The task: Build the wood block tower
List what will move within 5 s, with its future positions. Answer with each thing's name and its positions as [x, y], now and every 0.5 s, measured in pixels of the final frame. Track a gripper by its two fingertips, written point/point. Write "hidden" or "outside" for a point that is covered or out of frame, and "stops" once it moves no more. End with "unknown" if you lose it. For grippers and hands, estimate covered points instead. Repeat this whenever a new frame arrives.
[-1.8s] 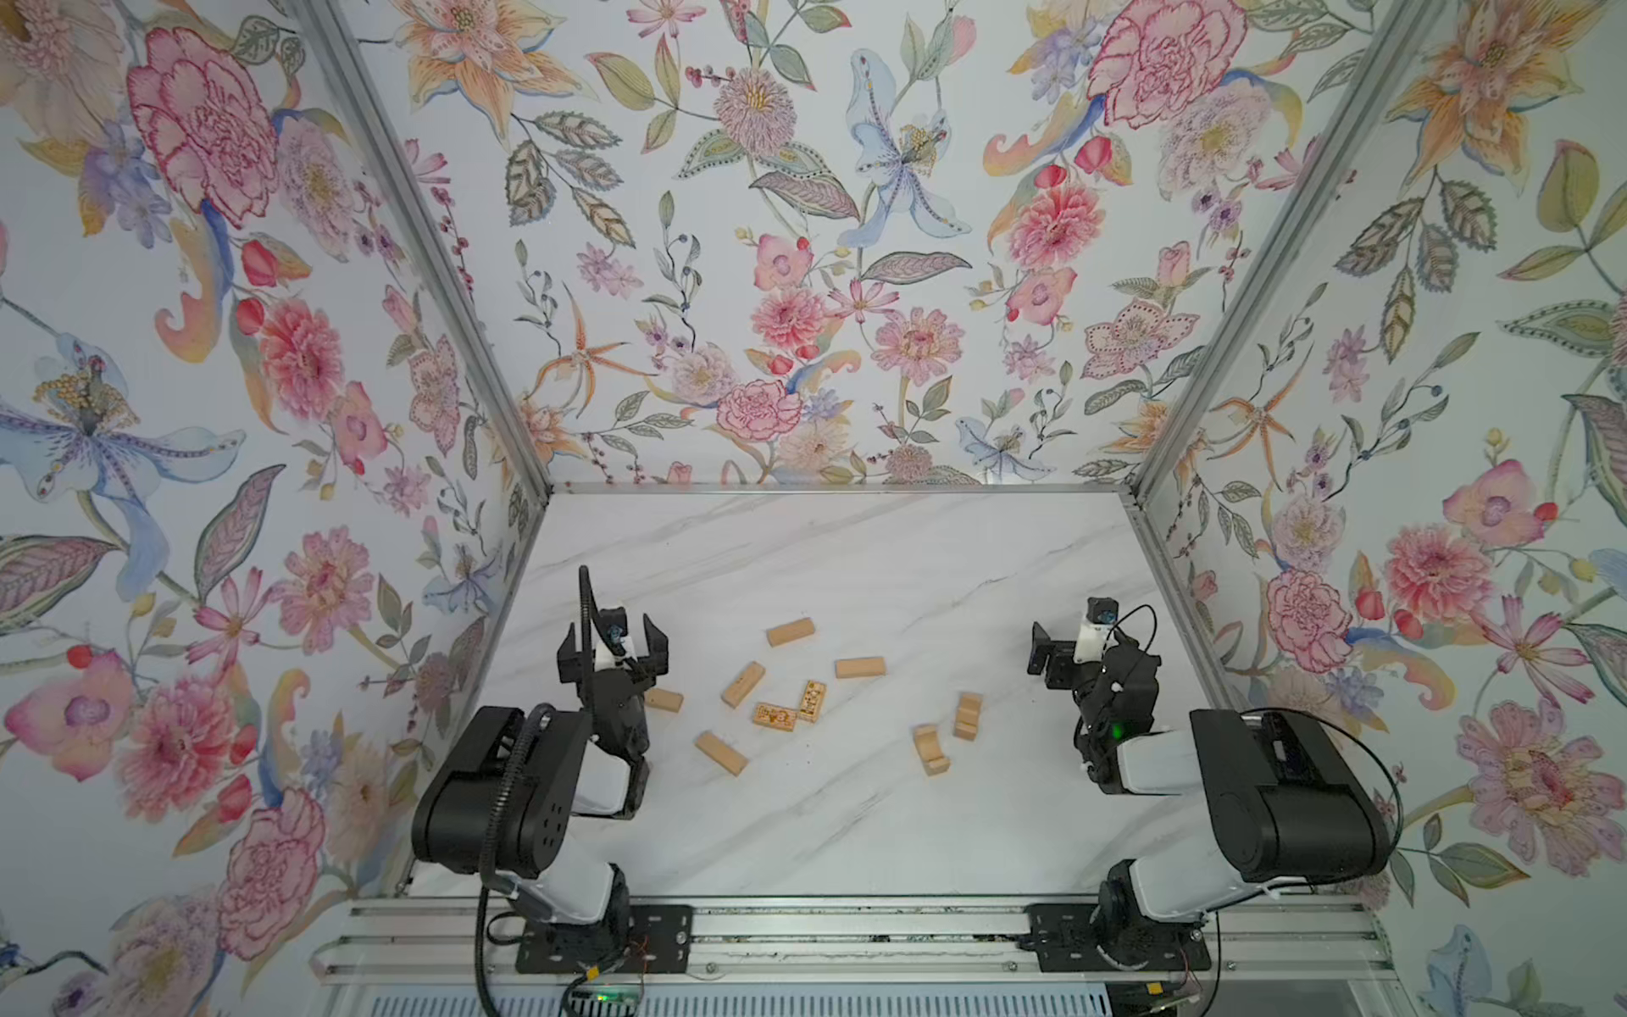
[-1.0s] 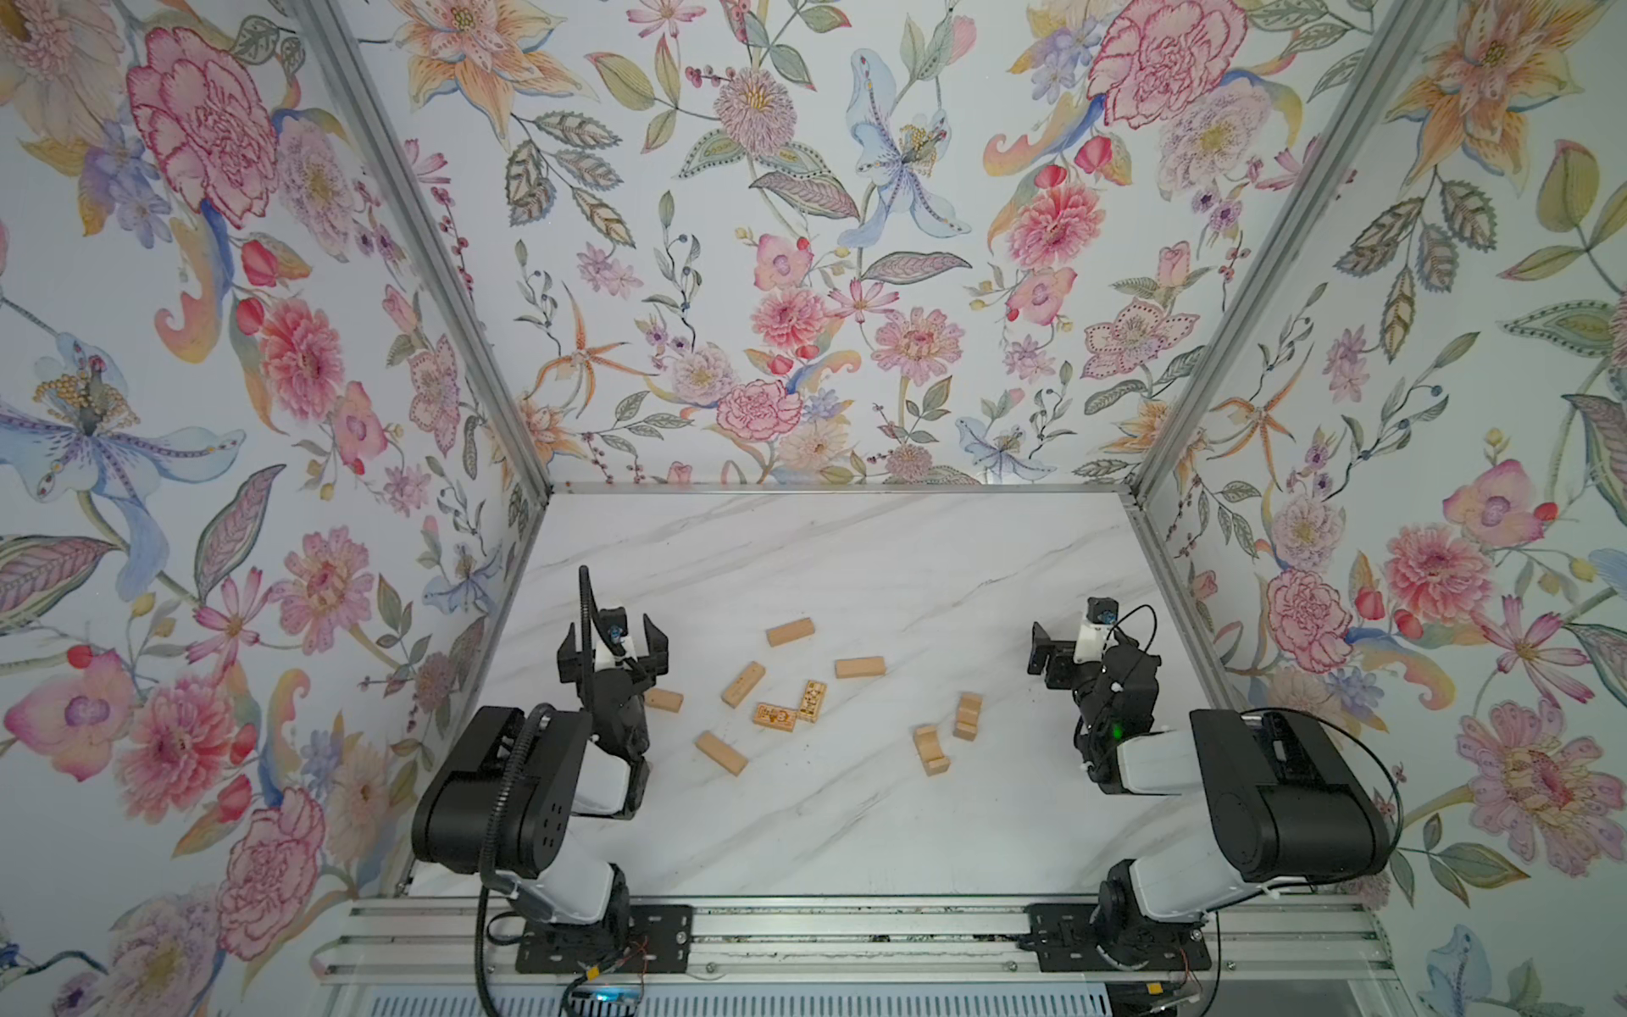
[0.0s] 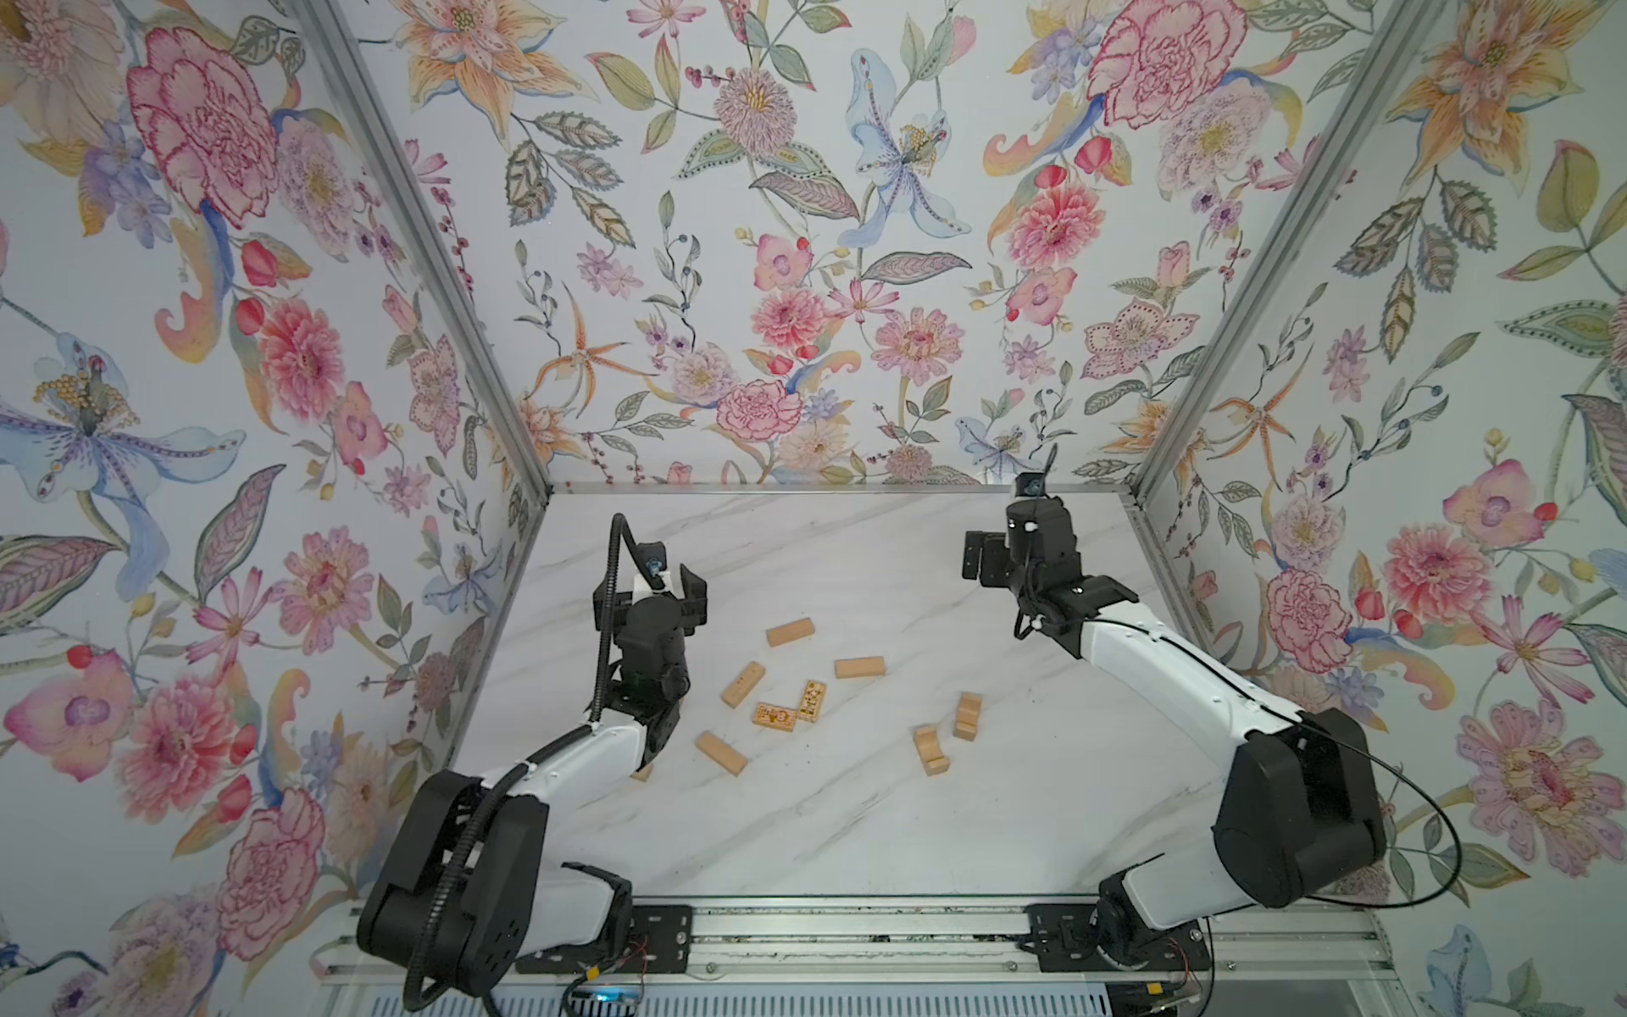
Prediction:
robot's left gripper: [612, 574]/[682, 568] [634, 640]/[704, 625] [624, 679]/[694, 660] [621, 686]/[691, 668] [621, 686]/[691, 668] [622, 686]/[691, 668] [622, 686]/[691, 669] [649, 681]/[716, 669] [715, 673]/[780, 682] [770, 673]/[834, 696] [755, 667]/[822, 690]
robot's right gripper: [974, 540]/[1041, 543] [852, 597]/[902, 582] [791, 622]/[839, 607] [770, 626]/[822, 609] [769, 638]/[819, 622] [766, 635]/[813, 621] [773, 635]/[814, 623] [800, 613]/[842, 604] [852, 618]/[894, 614] stops

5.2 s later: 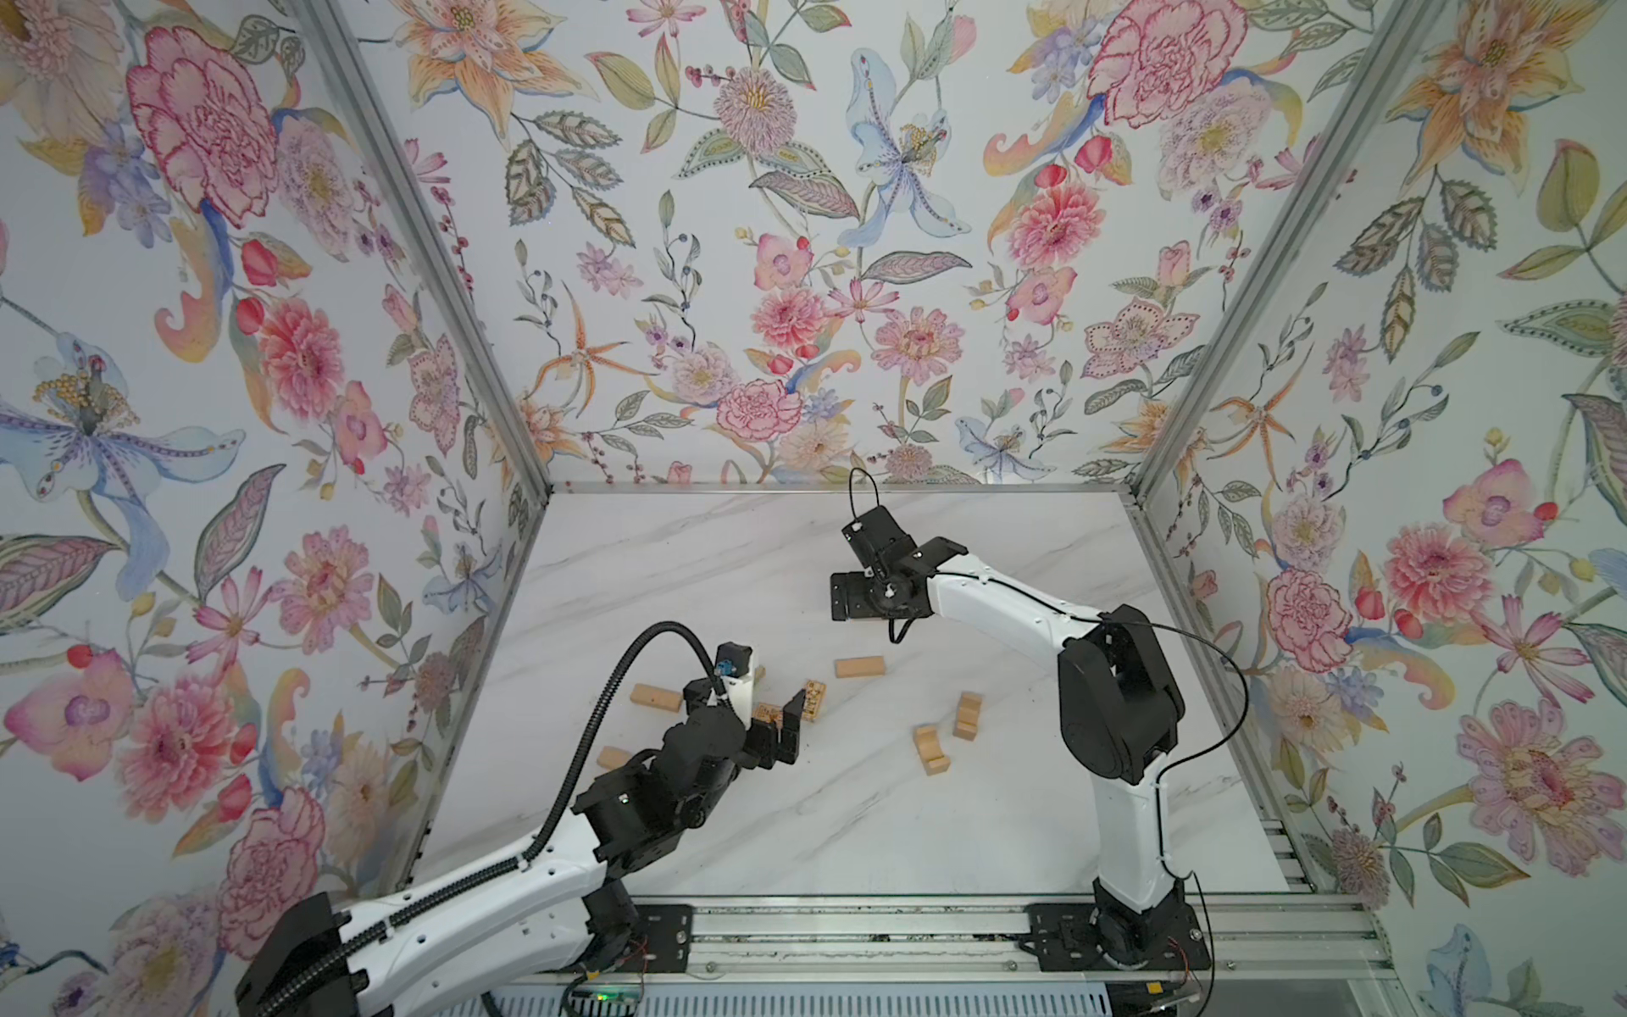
robot's left gripper: [738, 675]/[805, 695] [729, 713]/[795, 736] [726, 717]/[792, 739] [726, 717]/[792, 740] [724, 719]/[790, 741] [724, 721]/[790, 742] [723, 719]/[789, 741] [731, 713]/[796, 738] stops
robot's right gripper: [837, 604]/[895, 603] [827, 650]/[887, 645] [832, 660]/[890, 654] [833, 663]/[889, 658] [833, 672]/[885, 666] [844, 665]/[888, 662] [853, 635]/[896, 635] [857, 637]/[899, 636] [855, 635]/[897, 633] stops

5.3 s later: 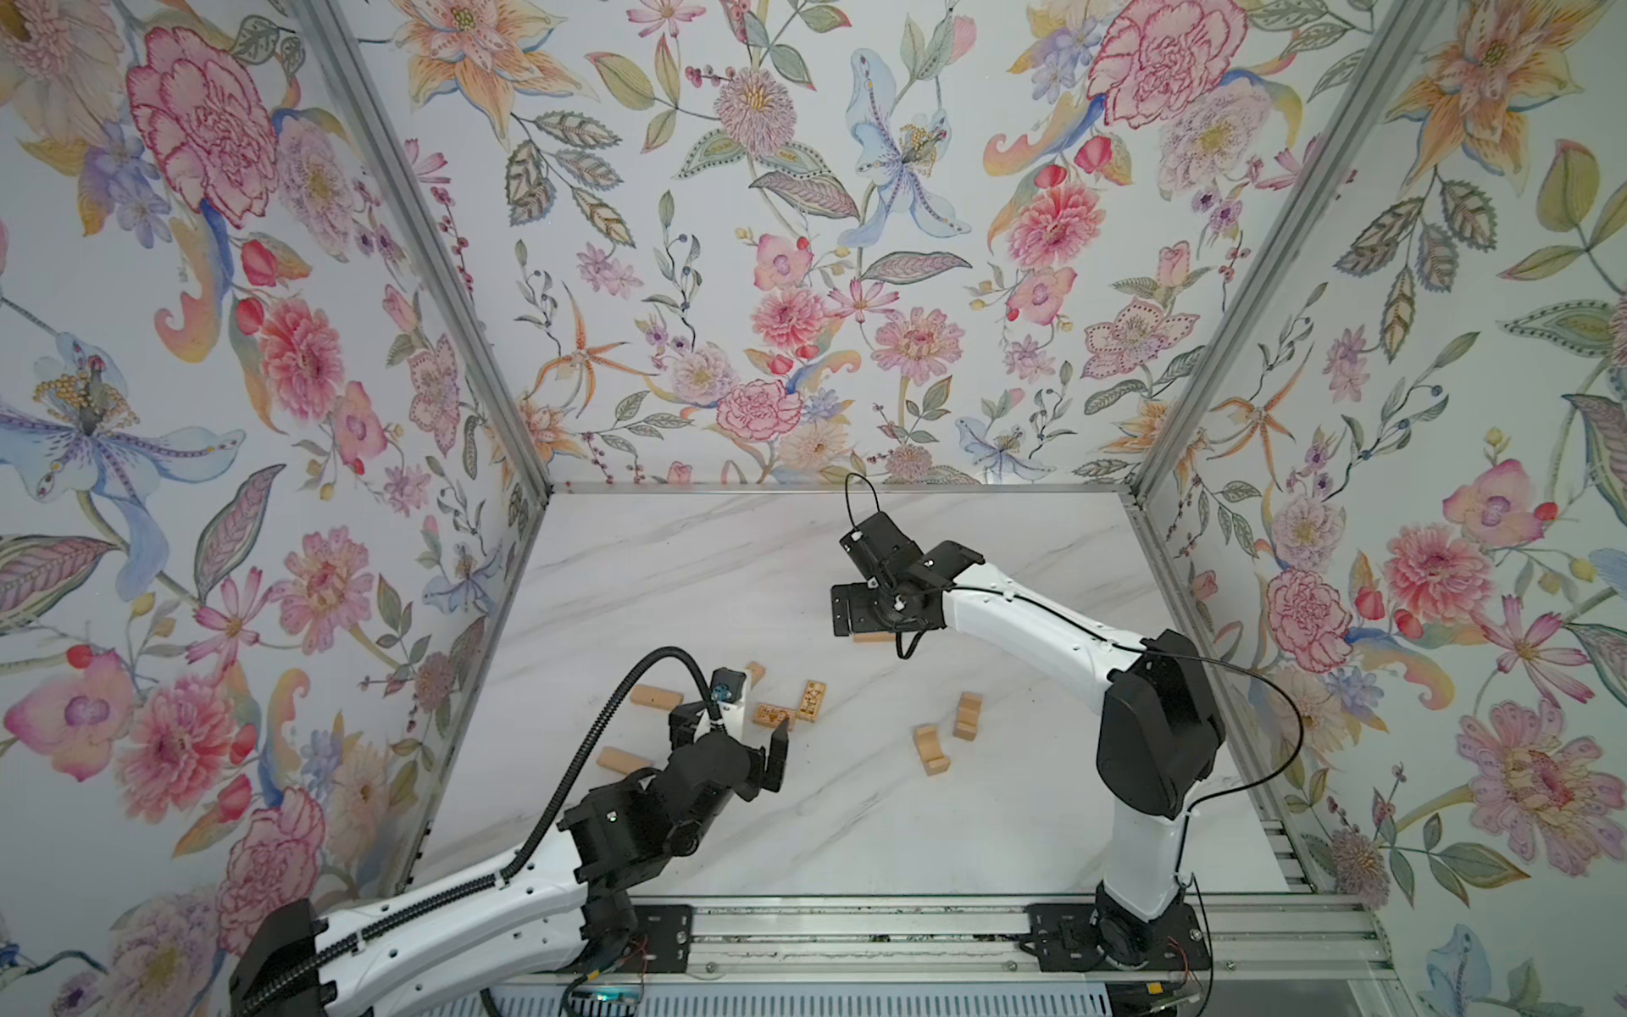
robot's right gripper: [839, 618]/[902, 614] [831, 673]/[895, 663] [825, 670]/[889, 661] [805, 661]/[852, 656] [805, 669]/[851, 664] [811, 675]/[857, 671] [805, 685]/[852, 682] stops

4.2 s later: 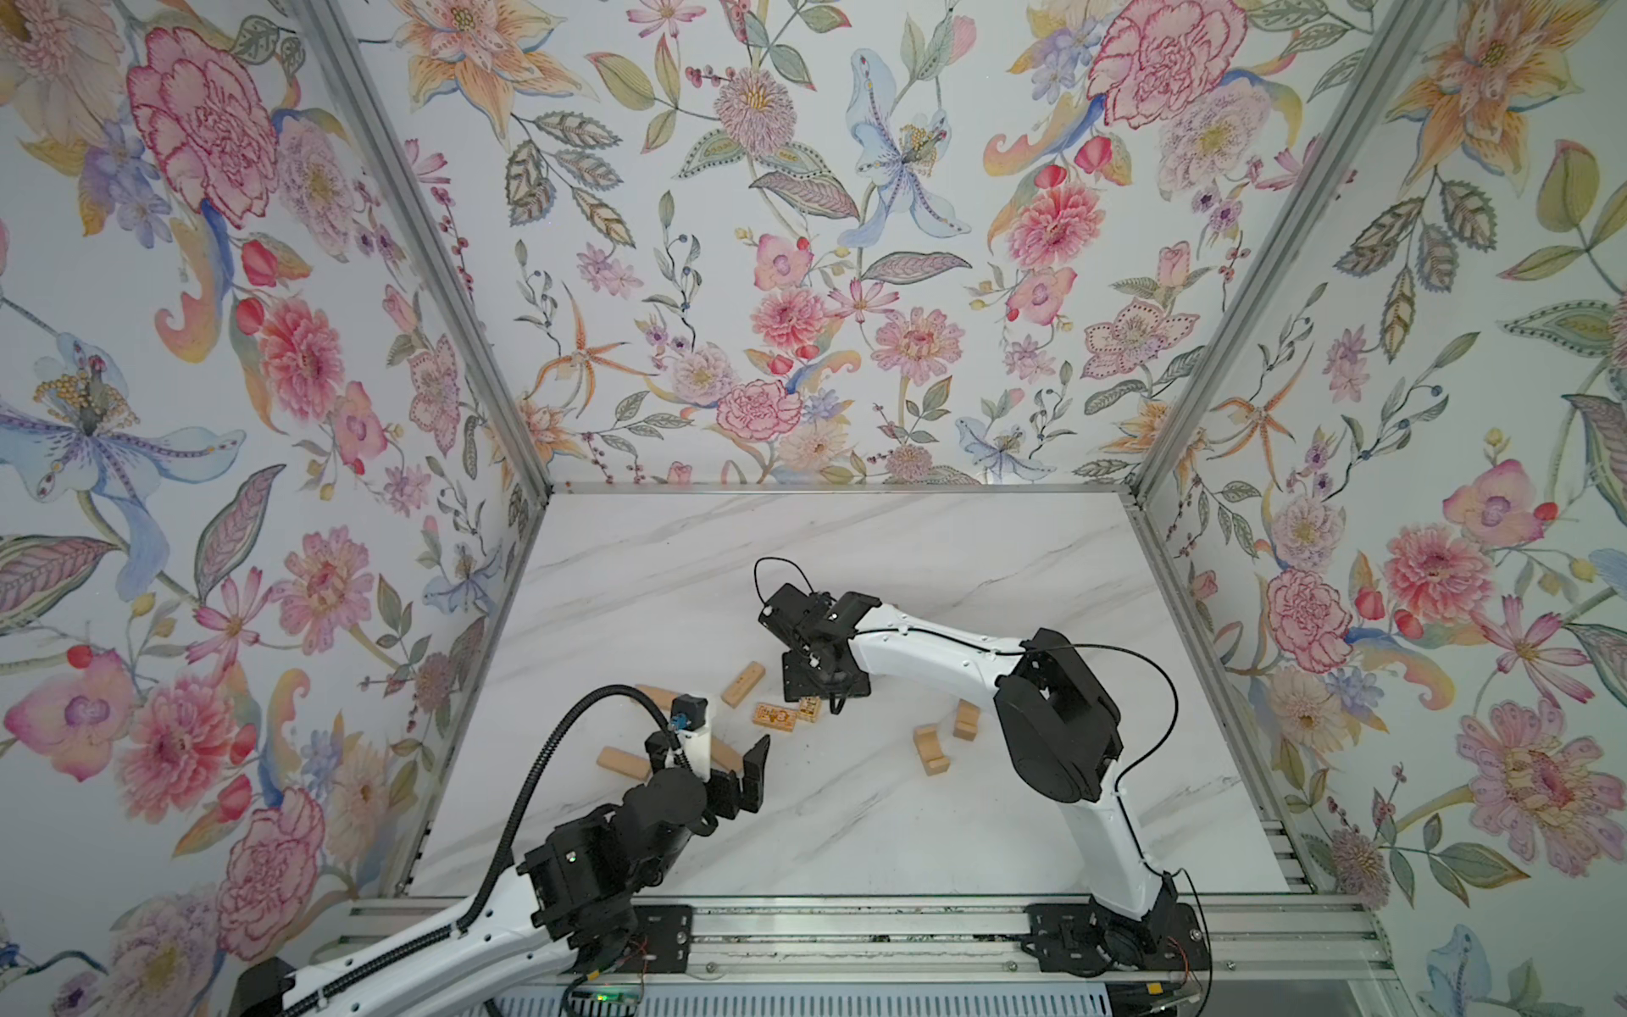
wooden block with printed pattern: [811, 699] [811, 699] [811, 699] [811, 699] [812, 699] [814, 698] [823, 685] [853, 632] [866, 606] stops
robot's left gripper: [702, 723]/[769, 740] [702, 723]/[769, 740] [702, 724]/[769, 741] [702, 724]/[769, 741] [703, 724]/[769, 741] [703, 724]/[770, 742] [704, 724]/[770, 742] [715, 717]/[782, 737] [755, 689]/[822, 714] stops
robot's right gripper: [796, 689]/[844, 686] [798, 687]/[846, 684] [798, 686]/[846, 683] [795, 690]/[837, 688] [803, 696]/[830, 694] [810, 703]/[831, 701] [818, 696]/[836, 694] [844, 628]/[862, 627] [855, 607]/[872, 607] stops

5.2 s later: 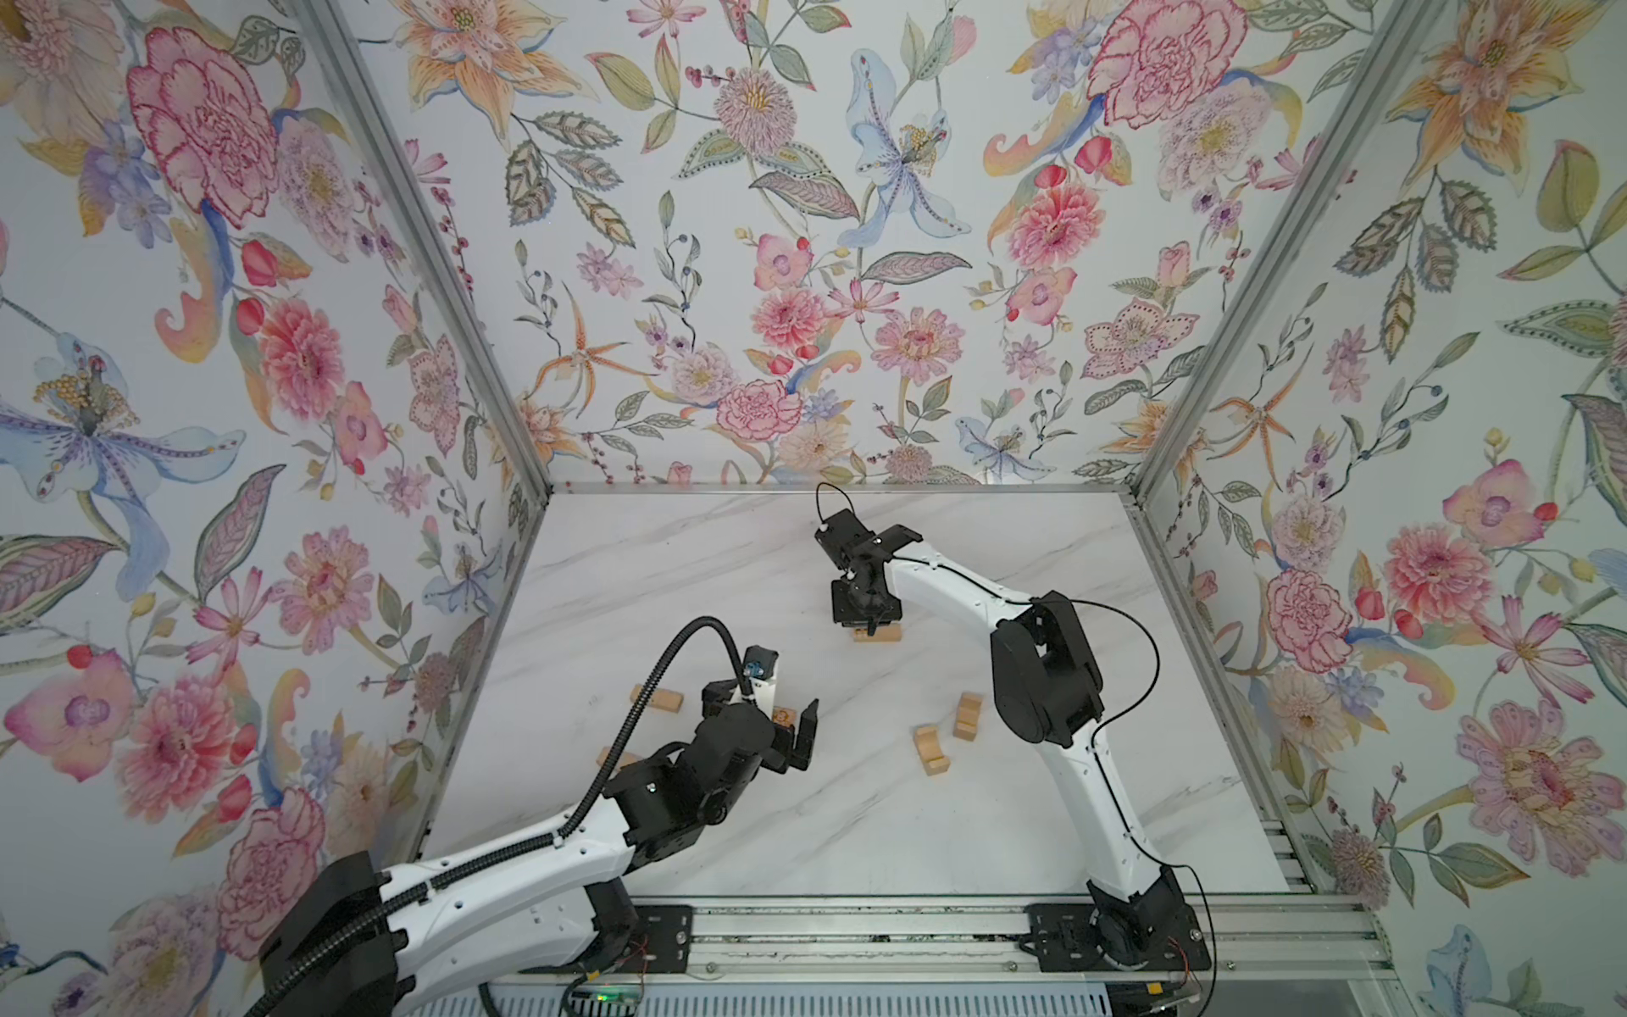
robot's left gripper: [749, 680]/[816, 703] [749, 680]/[816, 703] [748, 679]/[815, 702] [721, 695]/[788, 712] [697, 716]/[762, 724] [694, 726]/[759, 733] stops
robot's right gripper: [851, 618]/[868, 618] [852, 617]/[872, 616] [846, 613]/[876, 613] [817, 621]/[852, 616] [790, 688]/[829, 677] [761, 709]/[802, 691] [760, 718]/[800, 700] [754, 722]/[794, 704] [757, 725]/[790, 707] [779, 715]/[802, 703] [814, 710]/[833, 702]

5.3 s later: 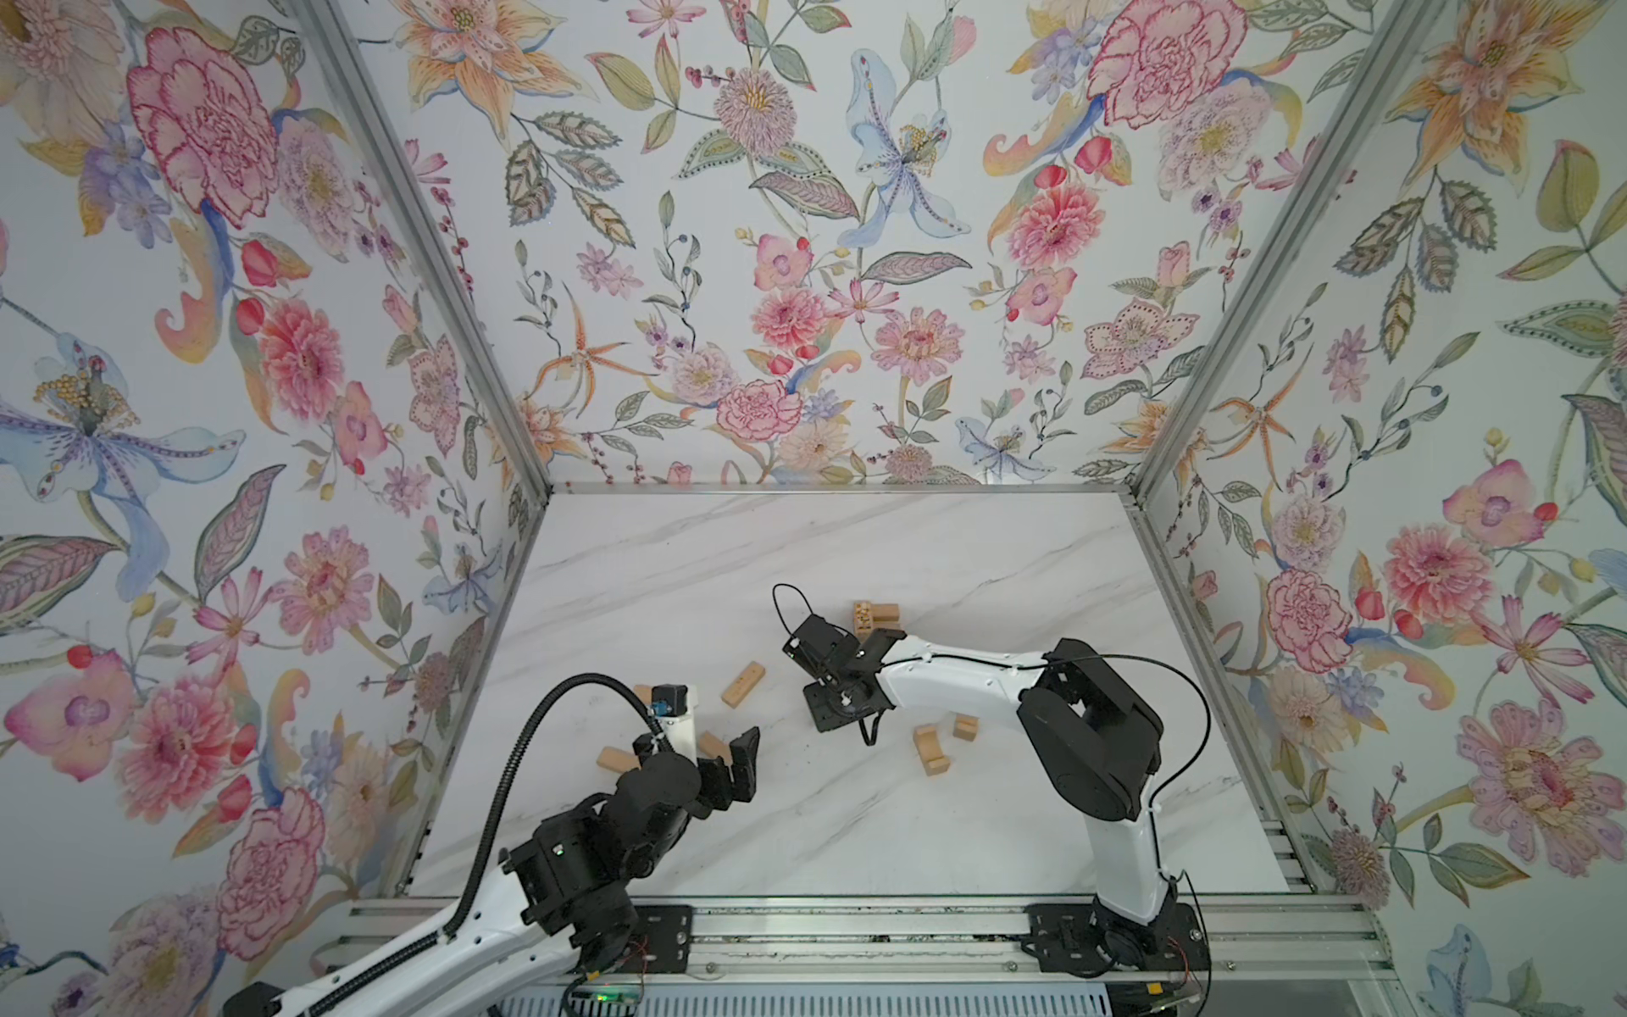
robot's left gripper: [691, 726]/[757, 732] [698, 715]/[766, 726] [713, 679]/[782, 692] [735, 648]/[802, 665] [736, 641]/[801, 658] [734, 640]/[800, 656] [735, 640]/[800, 656] [733, 640]/[799, 655] [729, 636]/[795, 652] [706, 655]/[773, 666] [682, 711]/[745, 711]
robot's right gripper: [825, 710]/[843, 703] [840, 682]/[858, 678] [872, 644]/[890, 641] [881, 613]/[899, 612] [880, 615]/[897, 614] [883, 622]/[900, 620] [880, 619]/[898, 618] [874, 617]/[899, 616] [876, 606]/[906, 605] [875, 616]/[918, 613] [804, 674]/[862, 652]

